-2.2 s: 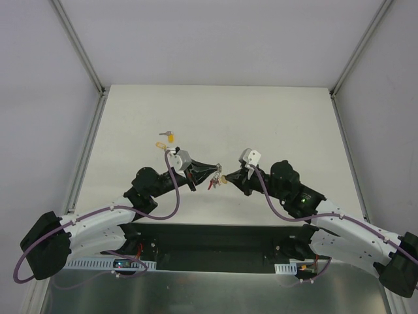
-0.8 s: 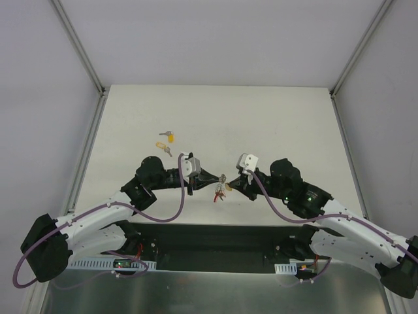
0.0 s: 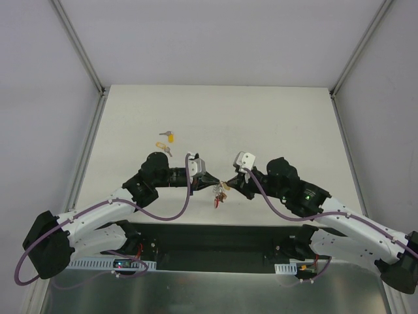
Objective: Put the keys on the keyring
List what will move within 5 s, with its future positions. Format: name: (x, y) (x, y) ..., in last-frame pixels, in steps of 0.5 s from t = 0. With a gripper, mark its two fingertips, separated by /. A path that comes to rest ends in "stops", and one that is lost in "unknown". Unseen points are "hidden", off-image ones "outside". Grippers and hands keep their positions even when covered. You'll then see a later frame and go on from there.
key with solid yellow tag: (225, 186) (226, 186) (226, 190) (226, 193) stops
key with yellow label tag: (223, 197) (224, 195) (222, 198) (221, 200) (222, 200) (222, 200) (221, 202) (219, 203) (220, 203) (223, 203) (222, 206)
robot's left gripper: (220, 181)/(220, 181) (219, 183)/(220, 184) (219, 184)/(219, 185) (219, 184)/(219, 185) (219, 185)/(219, 186) (219, 186)/(219, 186) (219, 186)/(219, 187) (219, 187)/(219, 188) (220, 188)/(220, 189) (220, 188)/(220, 188) (220, 192)/(220, 192)
robot's right gripper: (227, 183)/(227, 183) (228, 183)/(228, 183) (227, 188)/(227, 188) (227, 191)/(227, 191) (228, 191)/(228, 191) (227, 191)/(227, 191) (226, 190)/(226, 190) (226, 191)/(226, 191) (226, 190)/(226, 190) (224, 189)/(224, 189) (224, 194)/(224, 194)

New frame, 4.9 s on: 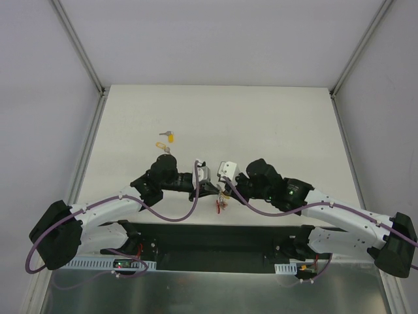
red-handled metal keyring: (220, 200) (216, 206) (211, 204) (208, 202) (217, 206) (217, 205) (217, 203) (217, 200) (218, 195) (219, 190) (220, 188)
key with yellow label tag: (223, 205) (218, 211) (212, 210) (210, 207) (219, 209) (219, 207) (219, 205) (218, 201) (217, 194) (216, 186) (216, 184)
robot's left gripper: (220, 191)/(220, 192) (221, 193)/(221, 194) (222, 193)/(222, 194) (221, 193)/(221, 193) (221, 193)/(221, 194) (222, 192)/(220, 200) (210, 167)/(217, 185) (207, 181)/(221, 195) (201, 178)/(216, 192) (208, 181)/(214, 190) (213, 179)/(219, 189)

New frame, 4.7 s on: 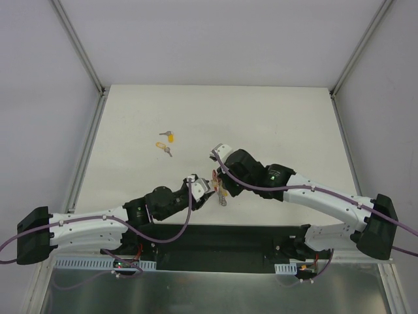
key with yellow label tag: (216, 184) (217, 184) (217, 184) (218, 184) (219, 184) (218, 184) (219, 184) (220, 186) (222, 191) hidden hidden
robot's left gripper: (210, 181)/(215, 190) (214, 179)/(220, 188) (217, 182)/(220, 186) (217, 182)/(219, 187) (218, 180)/(221, 184) (219, 180)/(220, 182) (221, 183)/(222, 183) (219, 184)/(220, 185) (217, 183)/(221, 189) (221, 175)/(227, 185) (218, 178)/(224, 188)
robot's right gripper: (224, 185)/(224, 185) (224, 185)/(224, 185) (224, 186)/(224, 186) (224, 186)/(224, 186) (224, 186)/(224, 186) (223, 185)/(223, 185) (225, 185)/(225, 185) (228, 182)/(228, 182) stops

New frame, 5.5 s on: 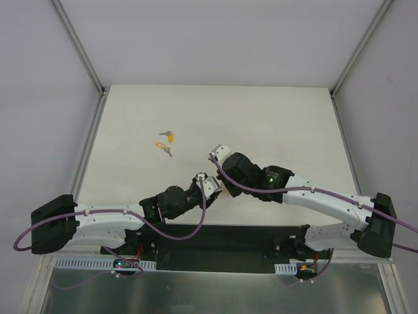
red-handled metal keyring: (216, 187) (215, 188) (214, 189) (213, 190) (212, 190) (220, 182) (253, 144) (255, 152) (254, 164) stops
key with solid yellow tag: (226, 190) (225, 191) (224, 192) (223, 191) (222, 191) (226, 179) hidden hidden (263, 190) stops
key with yellow label tag: hidden hidden hidden hidden hidden (217, 184) hidden hidden (253, 183) stops
robot's left gripper: (216, 180)/(223, 189) (217, 182)/(221, 188) (220, 185)/(220, 185) (218, 184)/(219, 185) (216, 185)/(216, 186) (204, 174)/(215, 187) (166, 155)/(190, 161) (156, 165)/(178, 164) (146, 166)/(169, 163) (110, 154)/(136, 152) (105, 159)/(132, 156)
robot's right gripper: (227, 184)/(227, 184) (225, 185)/(225, 185) (225, 186)/(225, 186) (226, 184)/(226, 184) (224, 184)/(224, 184) (237, 173)/(237, 173) (264, 136)/(264, 136) (262, 174)/(263, 174) (268, 170)/(291, 171) (324, 158)/(352, 167) (325, 165)/(353, 175)

